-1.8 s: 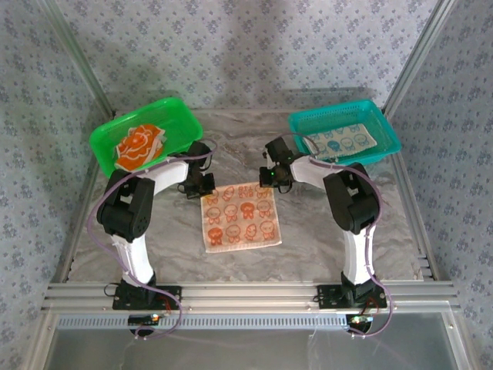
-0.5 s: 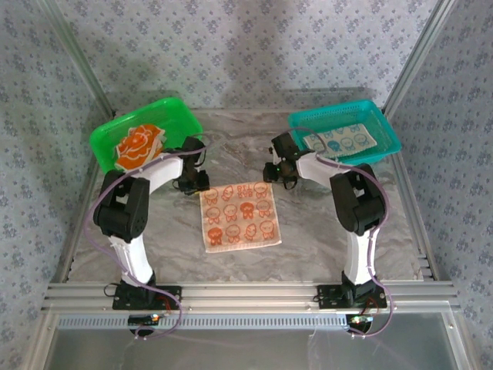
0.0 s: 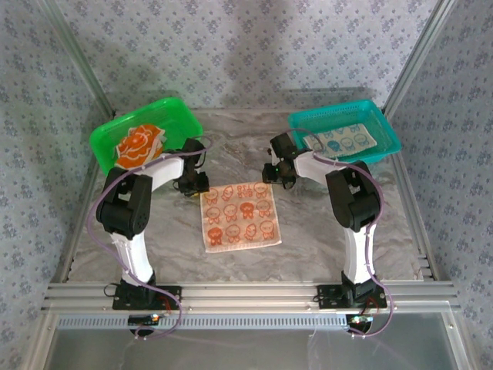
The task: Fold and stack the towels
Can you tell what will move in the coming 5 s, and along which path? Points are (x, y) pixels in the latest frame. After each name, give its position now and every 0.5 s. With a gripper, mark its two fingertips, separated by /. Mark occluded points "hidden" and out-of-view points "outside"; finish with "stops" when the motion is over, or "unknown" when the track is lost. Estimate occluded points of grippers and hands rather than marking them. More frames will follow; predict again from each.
robot's left gripper: (198, 194)/(204, 192) (201, 193)/(201, 193) (202, 187)/(202, 187) (200, 178)/(200, 178) (201, 193)/(201, 193) (199, 212)/(199, 212) (203, 222)/(203, 222) (205, 228)/(205, 228) (195, 233)/(216, 232) (194, 232)/(208, 228) (200, 235)/(208, 233)
robot's right gripper: (266, 179)/(272, 179) (268, 180)/(268, 180) (267, 172)/(268, 172) (270, 166)/(270, 166) (274, 181)/(274, 181) (275, 205)/(275, 205) (278, 213)/(278, 213) (279, 213)/(279, 213) (275, 218)/(286, 215) (270, 214)/(282, 213) (265, 219)/(279, 217)

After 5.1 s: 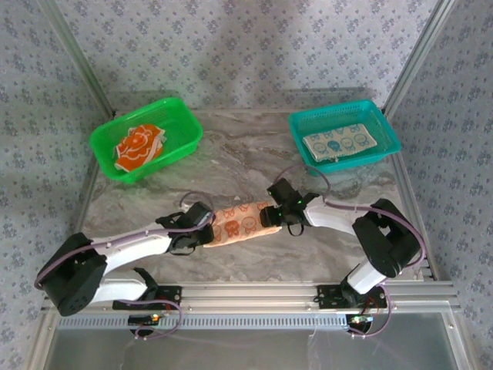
peach towel with cartoon figures: (241, 223) (241, 223) (241, 223) (265, 198) (295, 156) (307, 135) (325, 126) (325, 133) (318, 134) (310, 137) (318, 137)
robot's left gripper: (201, 236)/(209, 234) (201, 236)/(208, 234) (201, 234)/(209, 232) (186, 211)/(205, 205) (179, 203)/(207, 197) (181, 197)/(209, 192) (183, 196)/(211, 191) (182, 196)/(209, 190) (180, 200)/(207, 194) stops
robot's right gripper: (265, 219)/(279, 217) (264, 220)/(276, 218) (268, 219)/(269, 219) (284, 187)/(284, 187) (302, 149)/(302, 149) (328, 119)/(328, 119) (348, 108)/(348, 108) (336, 116)/(336, 116) (322, 117)/(323, 117) (303, 116)/(304, 116) (316, 118)/(316, 118)

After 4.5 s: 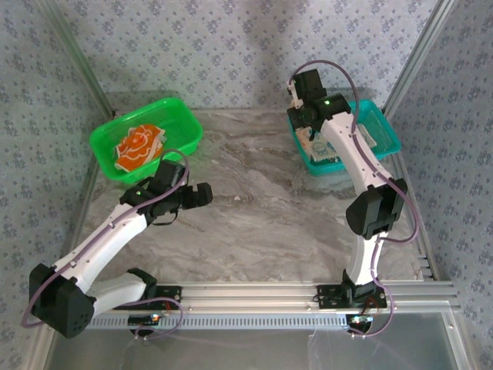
peach towel with cartoon figures: (310, 137) (318, 137) (326, 138) (335, 141) (339, 144) stops
orange and white lion towel: (139, 146) (139, 146) (139, 146) (139, 146) (139, 146) (139, 146) (139, 146) (139, 146) (141, 145) (157, 126) (183, 127)
robot's left gripper: (180, 200)/(207, 194) (179, 200)/(206, 194) (181, 198)/(208, 192) (180, 195)/(207, 189) (179, 195)/(207, 188) (168, 189)/(195, 180) (140, 160)/(162, 148) (131, 145)/(154, 135) (146, 144)/(148, 143) (137, 120)/(138, 120) (187, 114)/(187, 114)
robot's right gripper: (303, 116)/(304, 116) (317, 118)/(317, 118) (345, 122)/(345, 122) (363, 133)/(363, 133) (353, 137)/(374, 137) (337, 123)/(364, 124) (275, 135)/(302, 133) (243, 154)/(269, 150) (251, 156)/(279, 151) (253, 162)/(280, 159) (270, 155)/(297, 154)

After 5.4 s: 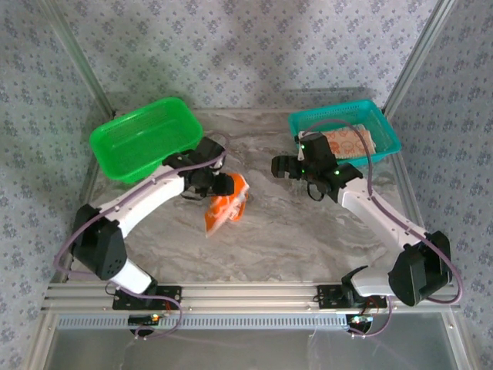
orange and white lion towel: (227, 201) (230, 211) (230, 211) (229, 211) (229, 211) (229, 211) (230, 209) (233, 188) (236, 162) (236, 136) (241, 123)
robot's left gripper: (217, 191)/(229, 190) (204, 219)/(218, 216) (203, 240)/(214, 237) (204, 239)/(214, 236) (207, 238)/(208, 238) (207, 238)/(208, 238) (208, 238)/(208, 238) (204, 201)/(204, 201) (196, 131)/(196, 131) (187, 74)/(187, 74) (185, 97)/(185, 97)
robot's right gripper: (277, 164)/(304, 164) (262, 189)/(285, 186) (258, 205)/(267, 203) (257, 209)/(265, 206) (256, 206)/(263, 202) (254, 204)/(261, 200) (259, 202)/(259, 202) (267, 183)/(268, 183) (276, 122)/(276, 122) (286, 83)/(286, 83) (288, 88)/(289, 88)

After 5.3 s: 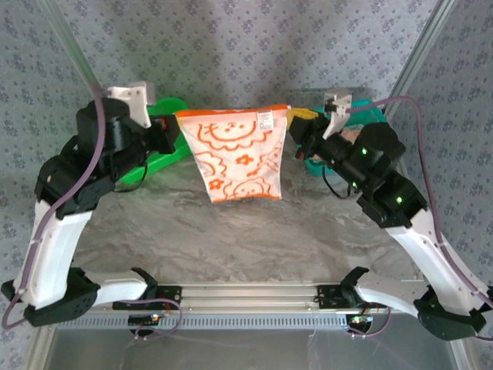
orange and white lion towel: (237, 152) (236, 189) (242, 180) (247, 176) (248, 186) (248, 189) (248, 192) stops
robot's left gripper: (175, 118)/(175, 118) (180, 133)/(180, 133) (204, 123)/(204, 123) (209, 146)/(209, 146) (210, 175)/(210, 175) (212, 195)/(212, 195) (211, 200)/(211, 200) (211, 196)/(211, 196) (214, 213)/(214, 213) (216, 222)/(216, 222) (216, 223)/(216, 223)
robot's right gripper: (291, 112)/(292, 112) (290, 127)/(290, 127) (287, 117)/(287, 118) (283, 133)/(284, 133) (285, 168)/(285, 168) (285, 186)/(285, 186) (285, 191)/(285, 191) (286, 189)/(287, 189) (286, 205)/(286, 205) (285, 213)/(286, 213) (285, 214)/(285, 214)

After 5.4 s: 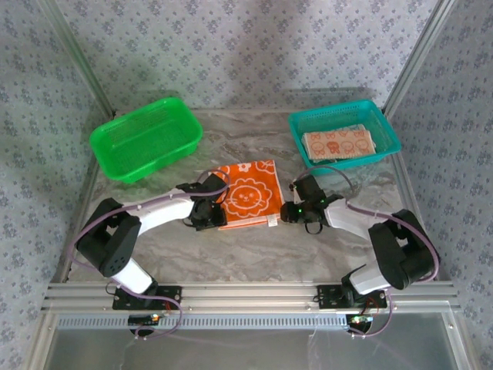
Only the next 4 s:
orange and white lion towel: (247, 195) (247, 195) (244, 207) (240, 217) stops
robot's left gripper: (208, 226)/(221, 223) (220, 200)/(222, 200) (216, 218)/(218, 218) (208, 232)/(210, 231) (207, 195)/(207, 195) (207, 193)/(207, 193) (204, 195)/(204, 195) (204, 194)/(204, 194) (198, 185)/(203, 184)
robot's right gripper: (283, 214)/(291, 214) (276, 196)/(278, 195) (271, 218)/(272, 217) (267, 233)/(268, 232) (260, 192)/(260, 192) (257, 185)/(257, 185) (265, 184)/(265, 184) (268, 182)/(269, 182) (268, 177)/(273, 177)

